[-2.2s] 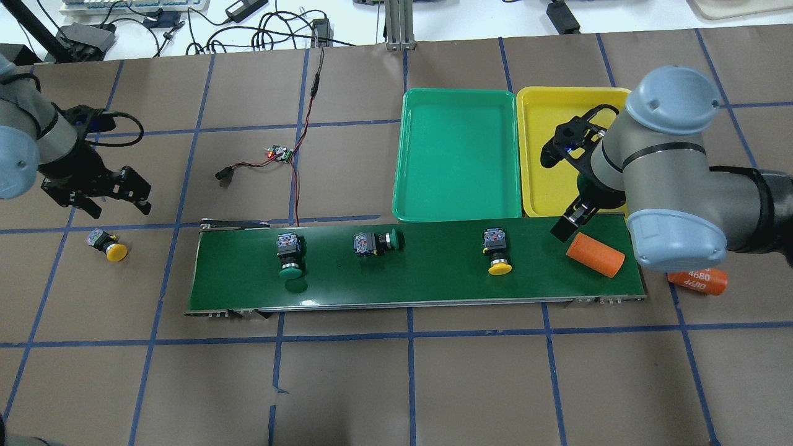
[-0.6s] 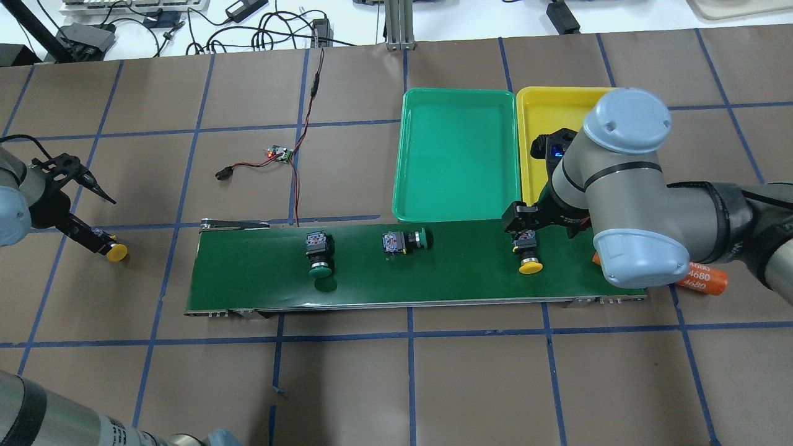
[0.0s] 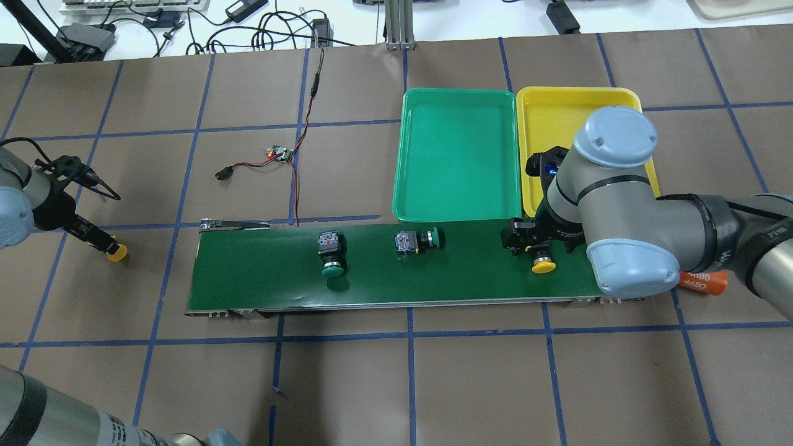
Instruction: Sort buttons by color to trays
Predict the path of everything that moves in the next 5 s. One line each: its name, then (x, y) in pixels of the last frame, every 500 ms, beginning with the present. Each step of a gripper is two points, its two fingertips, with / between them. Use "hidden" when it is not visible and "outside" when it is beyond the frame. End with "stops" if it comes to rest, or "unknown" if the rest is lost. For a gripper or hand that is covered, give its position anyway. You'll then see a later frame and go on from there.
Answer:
yellow push button: (540, 251) (543, 248) (547, 225) (551, 173) (548, 179) stops
yellow push button: (107, 245) (108, 245) (108, 242) (130, 228) (212, 229) (255, 241) (267, 249) (277, 249) (286, 249) (294, 249) (300, 249)
green push button: (418, 242) (426, 240) (435, 240) (444, 239) (453, 239) (462, 239) (470, 239) (479, 238) (489, 238) (497, 238) (504, 238)
green push button: (331, 254) (340, 254) (349, 254) (358, 253) (366, 253) (375, 252) (383, 251) (393, 251) (402, 251) (410, 250) (417, 250)
robot's left gripper: (85, 236)/(114, 252) (93, 237)/(121, 252) (96, 238)/(120, 249) (112, 229)/(145, 228) (191, 224)/(230, 217) (236, 244)/(275, 238) (222, 216)/(272, 210) (190, 156)/(248, 150) (178, 141)/(238, 134) (175, 136)/(236, 128) (170, 132)/(231, 124)
robot's right gripper: (516, 250)/(565, 248) (527, 251)/(553, 248) (532, 227)/(553, 224) (538, 175)/(558, 173) (536, 172)/(566, 169) (536, 185)/(582, 181) (537, 223)/(583, 210) (537, 232)/(578, 210) (536, 232)/(577, 210) (539, 238)/(572, 206) (549, 242)/(557, 196)

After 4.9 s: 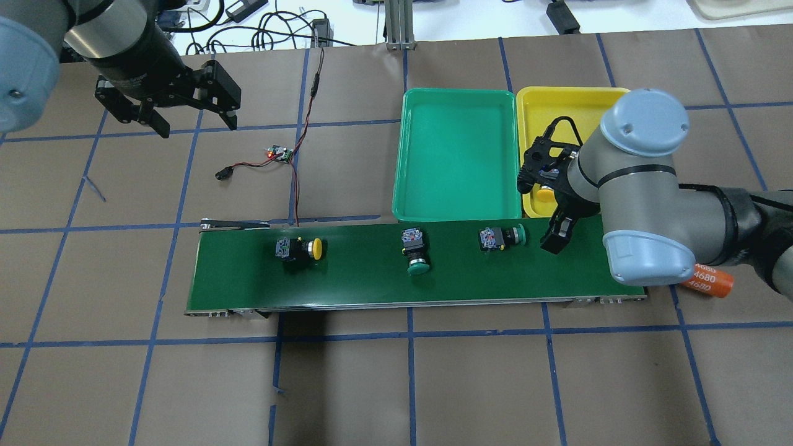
yellow push button: (299, 249) (306, 249) (315, 249) (325, 248) (331, 248) (339, 248) (349, 248) (358, 247) (366, 247) (373, 247) (383, 246)
green push button: (502, 238) (509, 237) (518, 237) (528, 237) (533, 231) (527, 204) (510, 162) (494, 173) (491, 173) stops
green push button: (415, 250) (422, 250) (431, 250) (442, 250) (448, 249) (457, 249) (467, 248) (476, 248) (484, 247) (492, 247) (503, 247)
robot's right gripper: (548, 241)/(561, 198) (549, 244)/(546, 198) (547, 250)/(542, 205) (545, 252)/(541, 208) (544, 240)/(542, 217) (544, 217)/(543, 201) (522, 166)/(520, 150) (505, 168)/(501, 138) (523, 170)/(524, 129) (549, 180)/(574, 146) (530, 227)/(576, 214)

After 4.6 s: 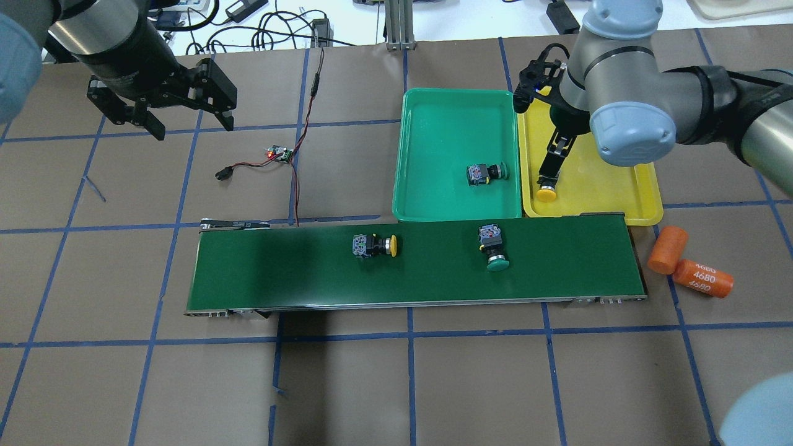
yellow push button: (374, 247) (385, 246) (396, 246) (406, 245) (416, 244) (425, 244) (434, 244) (443, 243) (451, 243) (460, 243) (468, 243)
green push button: (493, 247) (505, 247) (517, 247) (527, 247) (537, 246) (528, 222) (500, 186) (469, 160) (438, 134) (426, 124) (426, 124)
robot's right gripper: (549, 189)/(579, 157) (525, 236)/(572, 226) (517, 251)/(564, 248) (515, 250)/(563, 249) (517, 250)/(557, 248) (521, 239)/(541, 238) (483, 172)/(501, 171) (448, 151)/(484, 148) (469, 171)/(512, 164) (510, 222)/(551, 198) (526, 249)/(550, 209)

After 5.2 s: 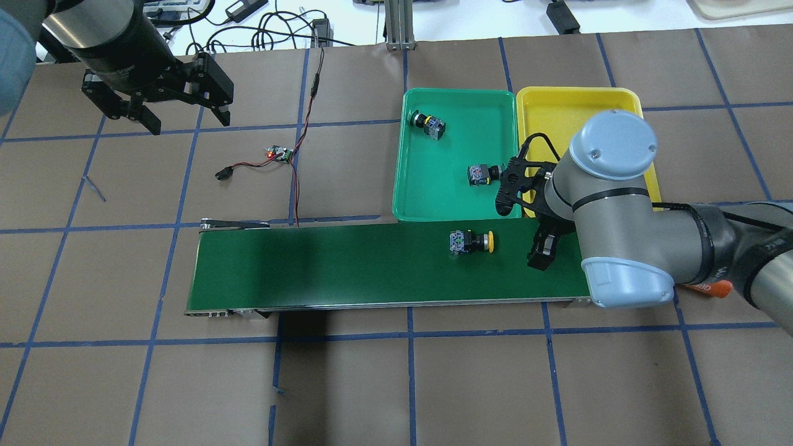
yellow push button: (471, 243) (479, 242) (487, 242) (496, 241) (504, 240) (513, 240) (521, 238) (528, 225) (535, 212) (563, 171) (580, 150)
robot's right gripper: (532, 255)/(547, 211) (548, 259)/(547, 212) (547, 261)/(546, 214) (543, 264)/(541, 218) (540, 265)/(539, 220) (540, 265)/(538, 221) (541, 264)/(539, 223) (543, 251)/(541, 226) (549, 214)/(548, 198) (577, 168)/(577, 153) (578, 169)/(580, 139)

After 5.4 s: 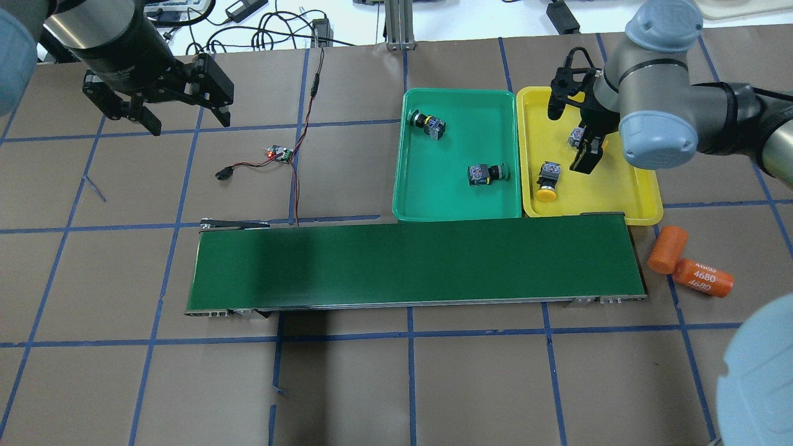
robot's left gripper: (162, 131)/(226, 123) (162, 132)/(225, 124) (161, 133)/(225, 125) (158, 136)/(222, 128) (159, 143)/(223, 135) (158, 143)/(222, 135) (149, 141)/(214, 132) stops
robot's right gripper: (575, 168)/(584, 129) (554, 181)/(581, 143) (553, 199)/(611, 184) (537, 185)/(604, 192) (538, 179)/(606, 186) (538, 186)/(606, 193) (526, 192)/(594, 198) (520, 197)/(588, 201) stops

